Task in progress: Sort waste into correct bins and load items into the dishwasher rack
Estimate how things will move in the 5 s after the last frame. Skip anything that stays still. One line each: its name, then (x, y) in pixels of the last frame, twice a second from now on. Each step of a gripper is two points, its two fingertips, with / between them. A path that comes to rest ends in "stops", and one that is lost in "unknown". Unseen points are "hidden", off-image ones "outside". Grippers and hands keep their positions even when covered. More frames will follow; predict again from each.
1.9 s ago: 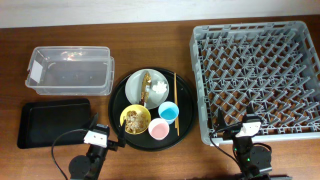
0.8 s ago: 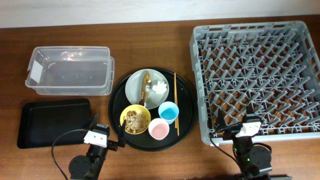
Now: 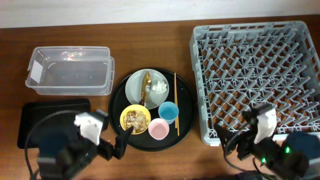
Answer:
pink cup: (158, 129) (159, 129) (160, 127) (161, 123) (159, 125) (197, 118) (236, 124) (235, 127) hidden hidden hidden
blue cup: (169, 112) (169, 112) (168, 112) (167, 114) (167, 114) (167, 114) (168, 114) (170, 113) (182, 109) (182, 123) (237, 115)
robot's left gripper: (106, 114)/(132, 128) (137, 126)/(151, 132) (147, 133)/(147, 133) (154, 117)/(154, 117) (154, 117)/(154, 117) (148, 105)/(156, 119) (140, 108)/(154, 117) (153, 111)/(163, 113) (175, 104)/(175, 104) (179, 116)/(179, 116) (164, 107)/(178, 116)
robot's right gripper: (216, 124)/(242, 113) (199, 125)/(219, 118) (198, 129)/(217, 124) (167, 133)/(177, 113) (163, 141)/(166, 121) (212, 126)/(226, 123) (227, 121)/(250, 126) (222, 134)/(246, 135) (207, 134)/(225, 124) (190, 141)/(188, 117) (214, 118)/(224, 116)

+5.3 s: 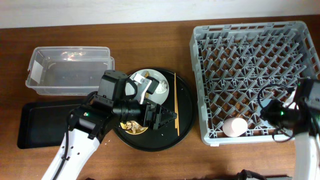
blue cup: (270, 111) (264, 123) stops
yellow bowl: (135, 119) (135, 119) (135, 119) (136, 119) (136, 118) (95, 116) (80, 112) (74, 109) (80, 112) (97, 116) (130, 118)
food scraps: (135, 122) (135, 122) (135, 122) (136, 121) (136, 120) (93, 119) (74, 126) stops
robot's left gripper: (160, 107)/(176, 116) (159, 109)/(176, 117) (137, 115)/(156, 118) (149, 124)/(151, 124) (151, 119)/(151, 119) (107, 109)/(107, 109) (81, 105)/(81, 105) (73, 105)/(73, 105) (76, 108)/(76, 108) (101, 110)/(101, 110) (147, 122)/(147, 122)
robot's right gripper: (263, 112)/(277, 121) (255, 114)/(275, 128) (235, 121)/(257, 127) (218, 141)/(238, 134) (219, 139)/(240, 131) (219, 135)/(240, 129) stops

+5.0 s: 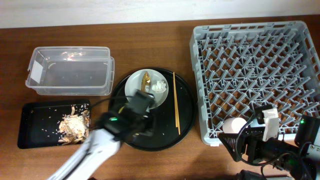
yellow bowl: (130, 118) hidden (135, 127) stops
gold and brown wrapper: (145, 89) (145, 89) (145, 89) (143, 78) (121, 72) (100, 73) stops
crumpled white tissue: (159, 87) (159, 87) (159, 87) (159, 90) (158, 92) (158, 92) (155, 87) (150, 80) hidden (90, 66) (90, 66)
robot's left gripper: (147, 122)/(147, 122) (138, 112)/(164, 116) (141, 96)/(152, 98) (144, 102)/(144, 102) (93, 75)/(93, 75) (112, 77)/(125, 76) (150, 95)/(158, 98) (112, 72)/(112, 72) (85, 83)/(106, 81) (77, 104)/(112, 108) (73, 104)/(108, 111)

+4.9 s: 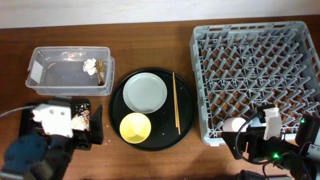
yellow bowl: (135, 127) (135, 127) (135, 127) (135, 127) (135, 127) (136, 128) (149, 124) (214, 82) (255, 64) (248, 69) (231, 74)
pale grey plate: (145, 93) (145, 93) (145, 93) (145, 93) (145, 93) (145, 93) (141, 95) (136, 99) stops
wooden chopstick: (175, 100) (175, 100) (175, 100) (175, 100) (175, 100) (175, 99) (171, 95) (165, 87) stops
wooden chopstick: (177, 107) (177, 107) (177, 107) (177, 107) (177, 107) (177, 106) (175, 101) (170, 93) stops
robot's left gripper: (63, 102)/(101, 107) (98, 110)/(127, 120) (108, 113)/(133, 124) stops
robot's right gripper: (222, 134)/(245, 130) (222, 134)/(245, 130) (222, 134)/(245, 130) (214, 136)/(232, 129) (197, 138)/(218, 128) (143, 133)/(159, 129) (159, 127)/(159, 127) (251, 87)/(252, 87) (265, 64)/(265, 64) (239, 77)/(251, 73) (181, 90)/(195, 87)

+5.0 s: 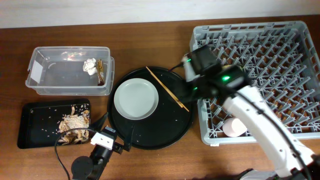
pale grey plate: (136, 99) (147, 92) (176, 74) (250, 51) (259, 69) (257, 79) stops
wooden chopstick: (165, 87) (165, 87) (165, 87) (165, 87) (165, 87) (165, 87) (165, 87) (169, 87) (186, 78) (209, 64) (206, 80)
wooden chopstick: (170, 93) hidden (170, 93) (170, 93) (170, 93) (170, 93) (170, 93) (172, 94) (174, 96) (177, 98) (177, 98)
robot's right gripper: (172, 94)/(187, 91) (148, 112)/(157, 112) (184, 89)/(185, 89) (289, 64)/(289, 64) (259, 65)/(269, 65) (173, 94)/(182, 92) (176, 98)/(184, 96) (175, 103)/(179, 102) (181, 104)/(182, 104) (210, 87)/(210, 87) (179, 98)/(192, 96)

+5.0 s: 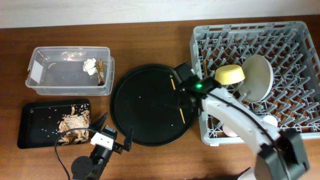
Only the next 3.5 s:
wooden chopstick: (177, 98) (180, 100) (193, 86) (202, 85) (208, 84) stops
robot's right gripper: (179, 98)/(192, 96) (183, 110)/(183, 110) (205, 91)/(218, 89) (206, 116)/(235, 104) (240, 106)/(270, 106) (217, 109)/(240, 104) (215, 110)/(238, 106) (215, 110)/(238, 106)

